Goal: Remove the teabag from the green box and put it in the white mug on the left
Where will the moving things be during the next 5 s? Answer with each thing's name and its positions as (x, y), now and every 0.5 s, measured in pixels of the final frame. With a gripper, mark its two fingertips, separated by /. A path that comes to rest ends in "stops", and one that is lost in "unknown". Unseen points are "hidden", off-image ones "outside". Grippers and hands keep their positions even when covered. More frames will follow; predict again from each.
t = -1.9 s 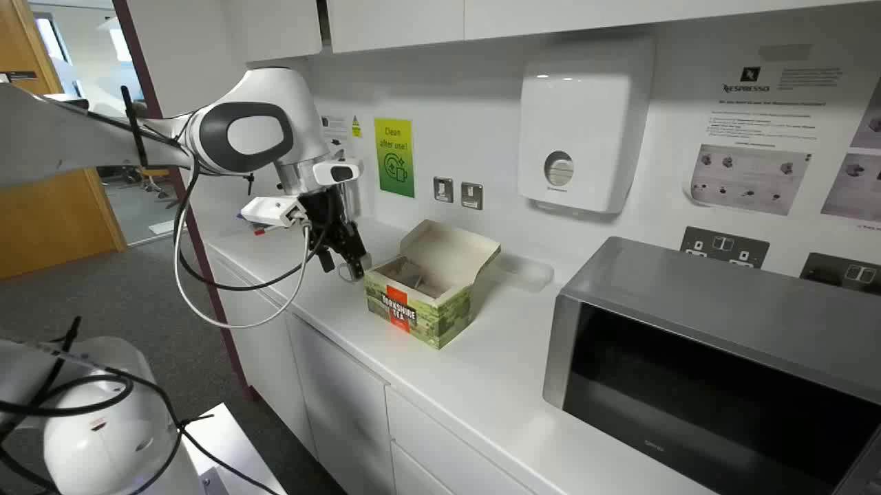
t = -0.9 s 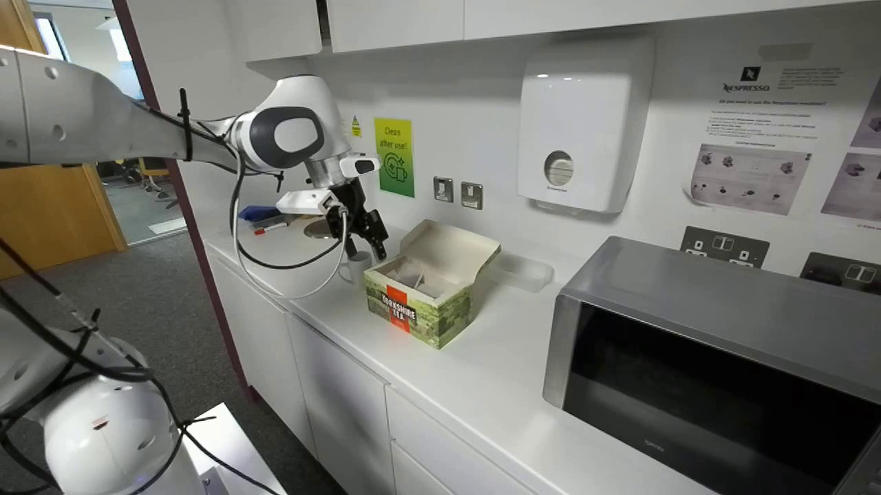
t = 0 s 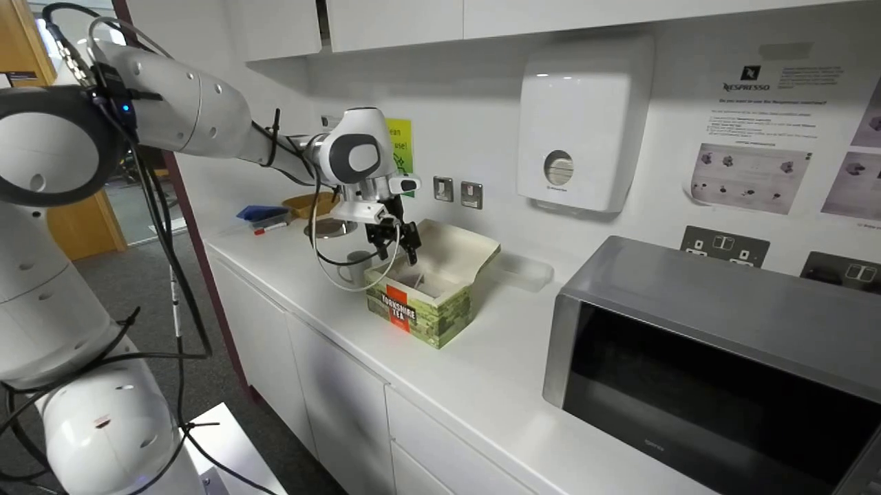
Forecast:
gripper: (413, 265)/(386, 260) (413, 266)/(387, 261) (417, 275)/(391, 269) (424, 278)/(398, 272) (424, 272)/(399, 268) (430, 274)/(405, 269) (427, 279)/(416, 276) (422, 278)/(421, 278) (420, 270)/(420, 270) (422, 264)/(415, 263) (429, 269)/(408, 265)

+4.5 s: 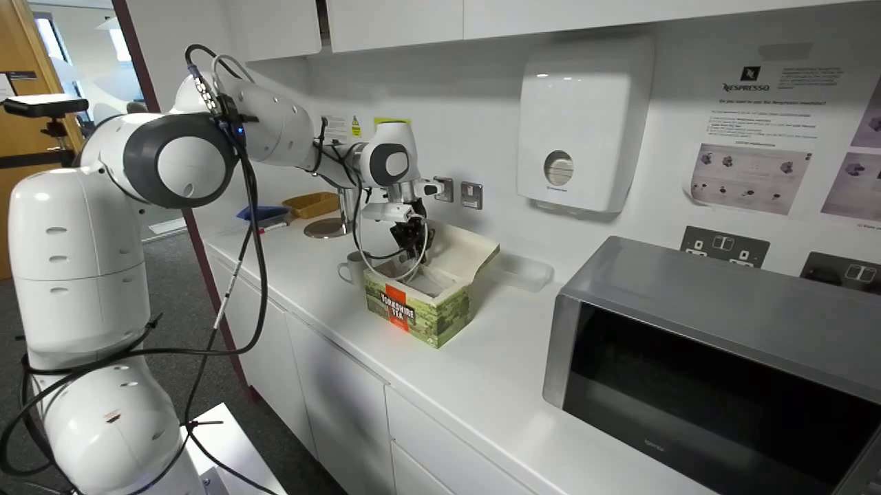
teabag: (395, 272) (395, 272) (395, 272) (395, 272) (395, 272) (393, 273) (391, 274) (392, 270) (387, 260) (377, 251) (371, 250)
gripper: (422, 265)/(414, 263) (430, 270)/(407, 266) (428, 275)/(402, 271) (422, 279)/(404, 276) (415, 282)/(406, 280) (402, 277)/(383, 274) (390, 278)/(385, 277) (389, 274)/(388, 274) (383, 256)/(383, 256) (370, 241)/(370, 241) (363, 241)/(363, 241)

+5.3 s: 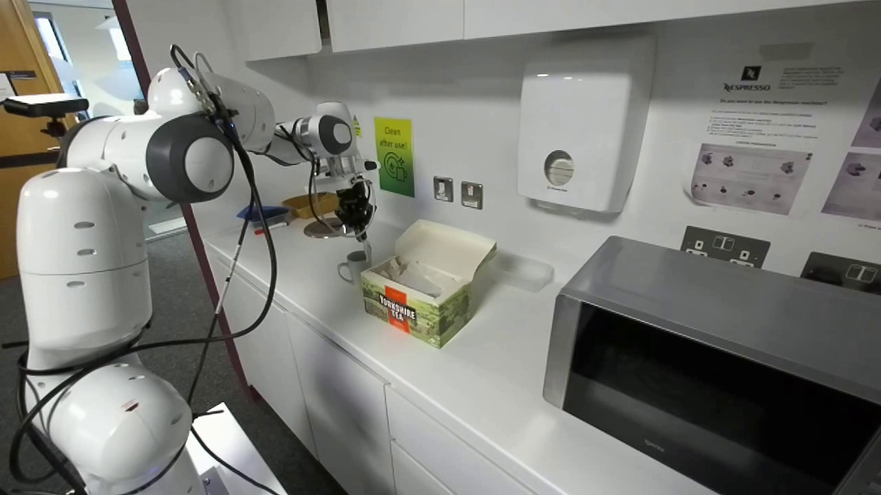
gripper: (363, 242)/(363, 242) (358, 241)/(358, 241) (354, 241)/(354, 241) (354, 245)/(354, 245) (358, 250)/(358, 250) (361, 251)/(361, 251) (364, 255)/(364, 255) (363, 261)/(363, 261) (361, 258)/(360, 258) (359, 251)/(354, 251) (366, 244)/(347, 246)

